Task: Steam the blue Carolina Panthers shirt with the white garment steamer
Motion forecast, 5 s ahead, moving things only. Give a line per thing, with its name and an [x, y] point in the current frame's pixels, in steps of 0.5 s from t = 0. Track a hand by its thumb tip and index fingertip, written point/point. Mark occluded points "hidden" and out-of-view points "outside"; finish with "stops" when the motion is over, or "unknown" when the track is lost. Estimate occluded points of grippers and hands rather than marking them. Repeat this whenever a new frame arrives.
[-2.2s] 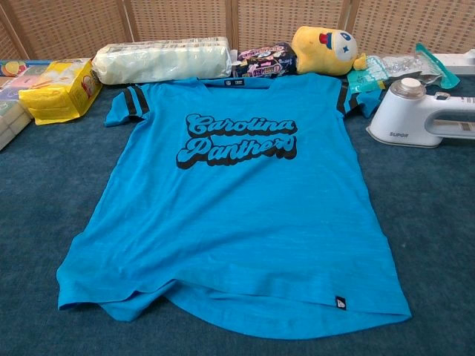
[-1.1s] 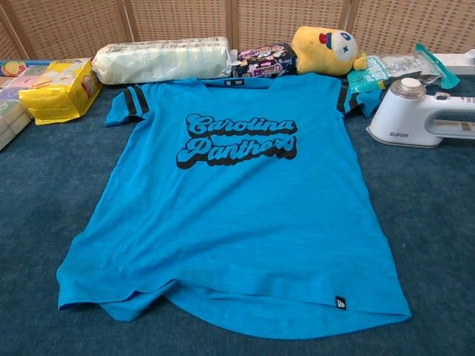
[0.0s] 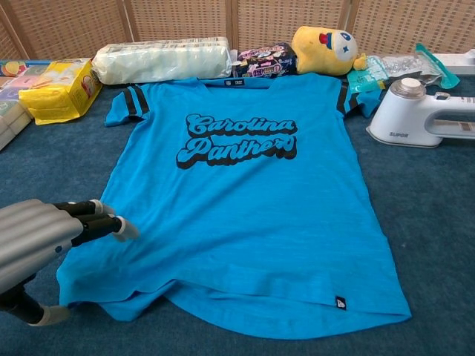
left robot hand: [68, 312]/[137, 234] [102, 286]/[163, 222] [115, 268]/[160, 236] [117, 255]/[154, 237] [121, 247]/[154, 235] [129, 244]/[160, 235] [131, 245]/[162, 236] [130, 244]/[161, 236] [128, 242]/[159, 234] [124, 241]/[155, 233] [124, 240]/[155, 232]
right robot hand: outside outside outside outside outside outside [452, 111]/[445, 53] [451, 117]/[444, 68] [448, 119]/[438, 83] [441, 120]/[436, 93] [435, 115]/[435, 89]

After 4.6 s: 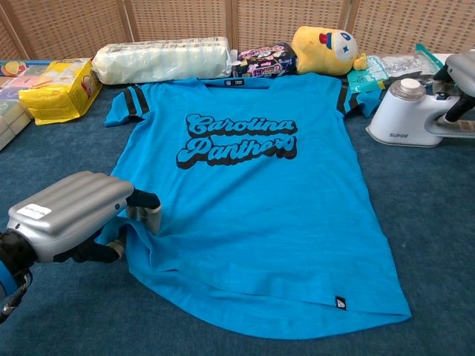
white garment steamer: [419, 116] [415, 105] [400, 101] [360, 131] [325, 161] [310, 175] [320, 164] [332, 150] [300, 176] [289, 206] [315, 180]
right robot hand: [439, 120]/[436, 95] [434, 113]/[434, 87] [416, 111]/[417, 82] [381, 138]/[374, 104] [348, 165]/[336, 130] [332, 176]/[317, 143] [340, 164]/[325, 134] [352, 149]/[338, 120] [321, 172]/[303, 143] [314, 197]/[293, 165] [337, 175]/[318, 143]

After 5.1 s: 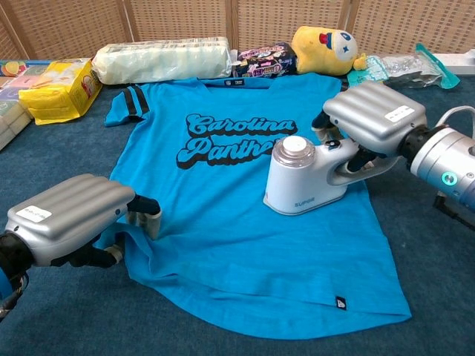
white garment steamer: [319, 175] [330, 154] [308, 167] [311, 170] [351, 142] [332, 143] [307, 151] [305, 151] [332, 147] [321, 150] [295, 157]
right robot hand: [341, 171]/[322, 139] [350, 154]/[336, 125] [328, 166]/[312, 136] [332, 168]/[314, 137] [372, 145]/[358, 116] [353, 146]/[341, 119] [327, 154]/[316, 127] [326, 155]/[315, 127] [354, 151]/[344, 124] [343, 156]/[331, 128] [318, 163]/[304, 133]

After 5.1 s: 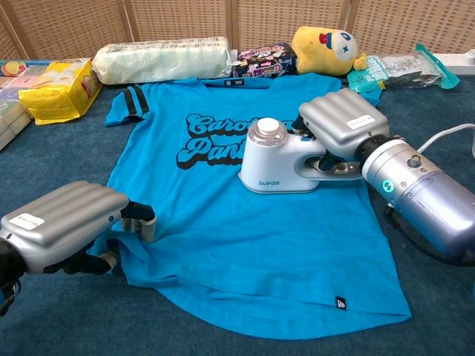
white garment steamer: [290, 158] [292, 184] [336, 169] [401, 115] [413, 90] [414, 99] [408, 109] [412, 111] [416, 113] [418, 115] [423, 118]
left robot hand: [117, 254]/[148, 241] [120, 257]/[151, 245] [120, 257]/[151, 245] [121, 260]/[152, 248] [119, 256]/[149, 244] [111, 254]/[142, 239] [106, 252]/[136, 236] [111, 255]/[142, 240] [114, 255]/[145, 241] [114, 254]/[146, 240] [118, 254]/[149, 242]
right robot hand: [312, 165]/[298, 134] [315, 185]/[295, 156] [358, 163]/[345, 136] [417, 104]/[414, 72] [435, 83]/[440, 51] [434, 95]/[440, 65] [426, 112]/[428, 77] [431, 115]/[429, 57] [437, 116]/[431, 49] [442, 117]/[435, 51] [450, 122]/[441, 54]

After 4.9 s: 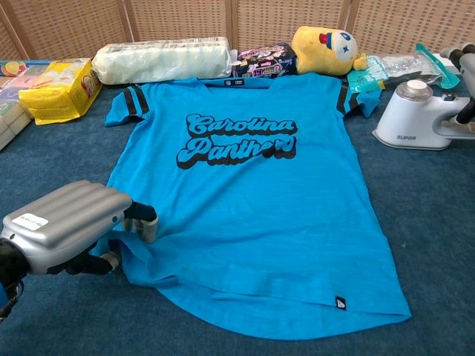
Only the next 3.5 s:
left robot hand: [118, 254]/[149, 242] [119, 254]/[150, 242] [120, 255]/[151, 243] [119, 257]/[151, 244] [115, 274]/[163, 228] [81, 266]/[148, 171] outside outside
right robot hand: [450, 121]/[442, 53] [450, 125]/[439, 57] [446, 127]/[431, 60] [446, 129]/[429, 59] outside outside outside outside

